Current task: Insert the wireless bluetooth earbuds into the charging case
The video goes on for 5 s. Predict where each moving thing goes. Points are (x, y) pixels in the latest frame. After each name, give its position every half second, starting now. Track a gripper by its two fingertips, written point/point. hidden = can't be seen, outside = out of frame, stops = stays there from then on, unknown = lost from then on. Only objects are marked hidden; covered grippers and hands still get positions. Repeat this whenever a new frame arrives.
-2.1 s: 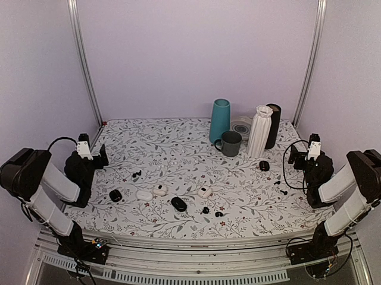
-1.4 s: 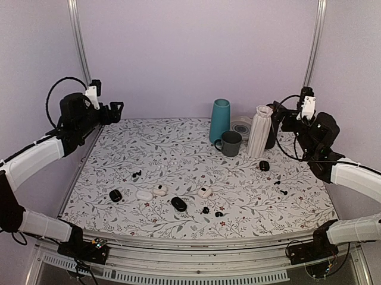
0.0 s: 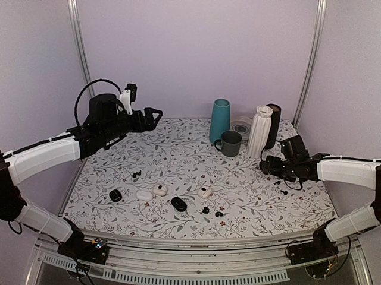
round black charging case: (264, 166) (264, 166) (264, 166) (264, 166) (264, 164) (264, 160) (256, 154) (246, 147) (235, 137) (229, 140) (225, 143)
robot's left gripper: (143, 115)/(161, 114) (145, 109)/(163, 108) (143, 109)/(161, 108) (145, 111)/(162, 108) (144, 114)/(161, 112) (146, 110)/(162, 111) (160, 110)/(172, 122) (179, 125)/(185, 143) (203, 123)/(205, 144) (215, 129)/(212, 152) (221, 131)/(217, 155)
robot's right gripper: (263, 166)/(282, 172) (259, 160)/(276, 162) (260, 163)/(272, 164) (260, 164)/(270, 164) (261, 161)/(270, 162) (260, 157)/(270, 158) (256, 155)/(265, 156) (243, 145)/(249, 146) (234, 135)/(236, 137) (228, 138)/(227, 141) (223, 140)/(222, 143)

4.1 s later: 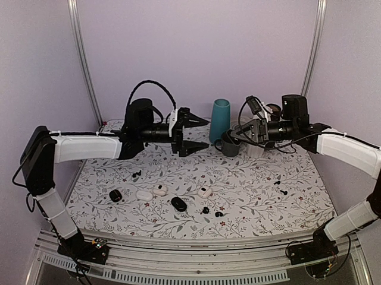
round black charging case: (233, 137) (228, 141) (224, 144) (223, 146) (223, 147) (222, 144) (217, 133) (214, 126) stops
robot's left gripper: (208, 124)/(208, 147) (217, 128)/(213, 152) (223, 130)/(219, 154) (228, 137)/(224, 158) (228, 144)/(226, 155) (229, 140)/(228, 148) (224, 129)/(225, 135) (217, 127)/(217, 129) (217, 131)/(217, 133) stops
robot's right gripper: (232, 135)/(233, 137) (227, 139)/(226, 142) (222, 141)/(222, 144) (221, 142)/(221, 145) (221, 143)/(220, 147) (219, 139)/(222, 144) (227, 131)/(234, 133) (228, 123)/(231, 121) (219, 129)/(221, 128) stops

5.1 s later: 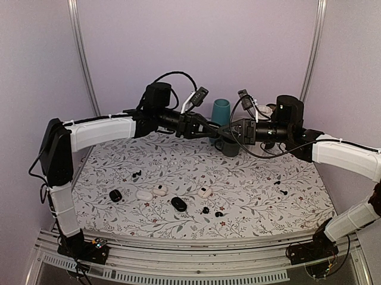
round black charging case: (213, 129) (214, 134) (213, 140) (212, 140) (212, 139) (211, 138) (212, 138) stops
robot's left gripper: (218, 132)/(216, 134) (218, 137)/(217, 138) (216, 147)/(214, 147) (209, 146)/(208, 146) (208, 139)/(207, 139) (208, 138)/(207, 138) (212, 124)/(215, 128) (205, 128)/(208, 133) (211, 141)/(212, 144) (210, 137)/(211, 140) (211, 138)/(213, 141)
robot's right gripper: (218, 131)/(219, 130) (218, 135)/(219, 135) (217, 144)/(219, 144) (218, 140)/(220, 140) (218, 139)/(219, 139) (217, 138)/(221, 140) (220, 133)/(224, 141) (225, 124)/(228, 135) (222, 125)/(225, 137) (216, 128)/(219, 138) (213, 134)/(214, 138)

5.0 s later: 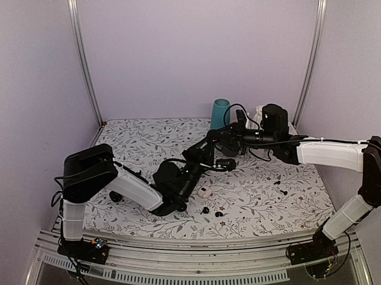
round black charging case: (214, 136) (217, 136) (223, 134) (233, 130) (236, 130) (235, 136) (233, 144) (229, 148) (226, 147) (225, 148) (223, 150)
robot's left gripper: (211, 138)/(213, 141) (210, 134)/(215, 147) (208, 136)/(217, 158) (208, 135)/(223, 157) (196, 121)/(209, 131) (199, 131)/(203, 137) (208, 144)/(208, 147) (214, 142)/(213, 145) (215, 142)/(211, 145) (214, 146)/(210, 149) (218, 149)/(213, 152)
robot's right gripper: (213, 135)/(214, 138) (215, 136)/(217, 140) (225, 131)/(227, 134) (234, 128)/(237, 131) (238, 127)/(240, 129) (232, 138)/(234, 139) (234, 143)/(236, 143) (229, 148)/(231, 148) (226, 146)/(228, 146) (224, 147)/(226, 147) (224, 150)/(225, 150)

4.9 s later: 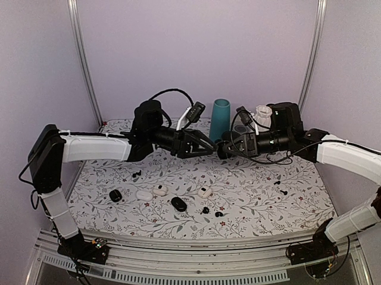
round black charging case: (223, 150) (223, 152) (223, 154) (222, 153) (221, 152) (219, 151) (217, 147) (215, 135) (212, 123) (212, 121) (214, 123)
robot's left gripper: (217, 149)/(212, 152) (218, 146)/(215, 148) (216, 143)/(214, 146) (215, 148)/(213, 149) (219, 153)/(218, 154) (218, 155)/(217, 155) (215, 145)/(214, 146) (210, 125)/(210, 126) (206, 120)/(207, 120) (209, 122)/(210, 122) (212, 126)/(212, 126)
robot's right gripper: (224, 149)/(225, 149) (223, 151)/(225, 151) (223, 154)/(225, 153) (222, 152)/(224, 151) (220, 153)/(221, 152) (220, 153)/(222, 152) (224, 139)/(229, 136) (228, 127)/(236, 126) (228, 123)/(236, 124) (221, 126)/(229, 126) (224, 119)/(233, 120)

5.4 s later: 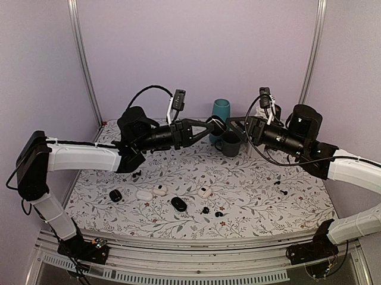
round black charging case: (216, 125) (217, 125) (219, 126) (220, 126) (219, 126) (218, 125) (219, 128) (217, 140) stops
robot's left gripper: (213, 126)/(213, 127) (215, 126)/(215, 127) (216, 128)/(215, 129) (216, 128)/(216, 129) (216, 127)/(216, 128) (216, 127)/(216, 128) (213, 136)/(214, 142) (210, 147)/(208, 156) (213, 149)/(211, 156) (213, 147)/(211, 153) (213, 147)/(211, 151)
robot's right gripper: (226, 121)/(235, 121) (221, 124)/(230, 123) (230, 117)/(239, 119) (235, 117)/(242, 118) (226, 126)/(229, 126) (225, 124)/(225, 124) (225, 126)/(226, 125) (223, 135)/(224, 134) (221, 139)/(222, 138) stops

